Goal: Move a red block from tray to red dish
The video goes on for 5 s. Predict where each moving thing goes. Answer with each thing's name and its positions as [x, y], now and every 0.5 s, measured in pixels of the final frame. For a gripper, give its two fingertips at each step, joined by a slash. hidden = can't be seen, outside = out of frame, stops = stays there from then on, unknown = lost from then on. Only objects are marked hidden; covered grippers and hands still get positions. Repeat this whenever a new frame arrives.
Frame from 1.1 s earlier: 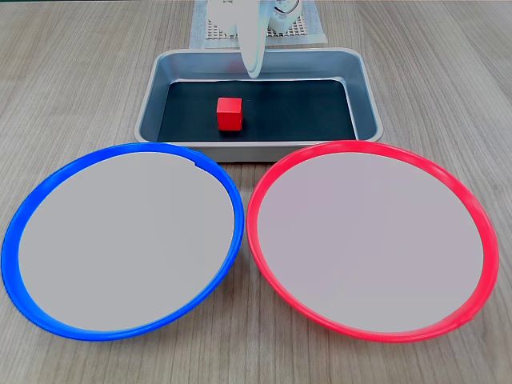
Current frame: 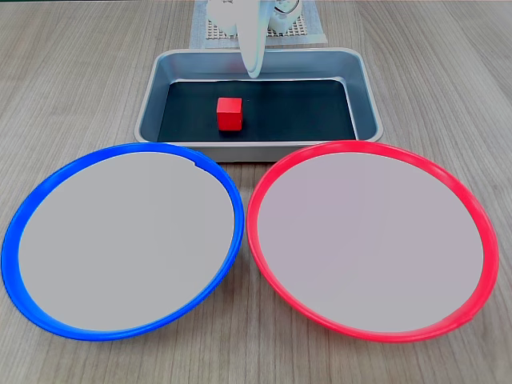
red block: [230, 114] [230, 114] [230, 114] [230, 114] [229, 108] [244, 69] [310, 80] [372, 209] [372, 281] stops
white robot gripper: [254, 77]/[251, 70] [239, 72]/[235, 58] [224, 67]/[220, 46] [219, 81]/[215, 79] [228, 102]/[226, 129] [245, 66]/[251, 84] [302, 76]/[324, 94] [348, 167]/[415, 185] [335, 184]/[445, 203] outside [252, 71]/[250, 65]

